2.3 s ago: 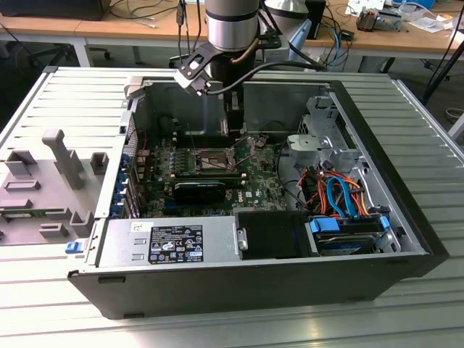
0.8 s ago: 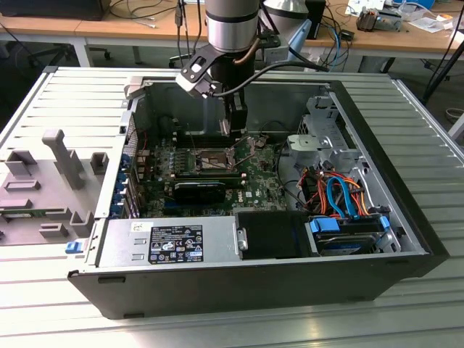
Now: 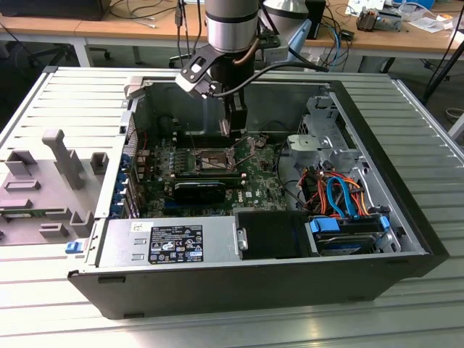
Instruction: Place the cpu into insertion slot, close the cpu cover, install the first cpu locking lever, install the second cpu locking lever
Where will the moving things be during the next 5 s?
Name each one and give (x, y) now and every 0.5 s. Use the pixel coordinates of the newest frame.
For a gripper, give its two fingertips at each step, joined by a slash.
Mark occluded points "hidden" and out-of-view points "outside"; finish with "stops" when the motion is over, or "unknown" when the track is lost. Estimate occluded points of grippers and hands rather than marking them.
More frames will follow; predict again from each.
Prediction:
square silver CPU chip: (228, 128) (228, 129) (228, 129) (227, 129) (227, 131) (226, 135) stops

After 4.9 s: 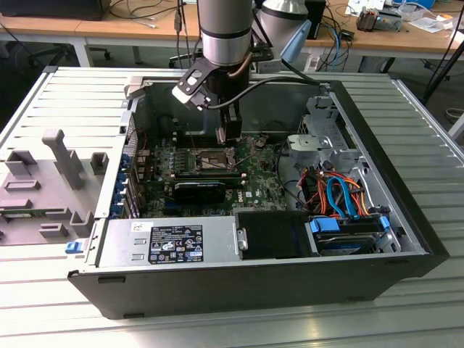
square silver CPU chip: (224, 136) (222, 137) (221, 139) (219, 140) (218, 141) (218, 142) (218, 143) (218, 144) (217, 145) stops
gripper: (230, 145)/(227, 131) (229, 146)/(226, 131) (226, 147)/(223, 132) (225, 149)/(222, 134) (224, 150)/(222, 135) (223, 151)/(221, 137) (223, 153)/(221, 138) (223, 154)/(220, 139) (222, 155)/(220, 140) stops

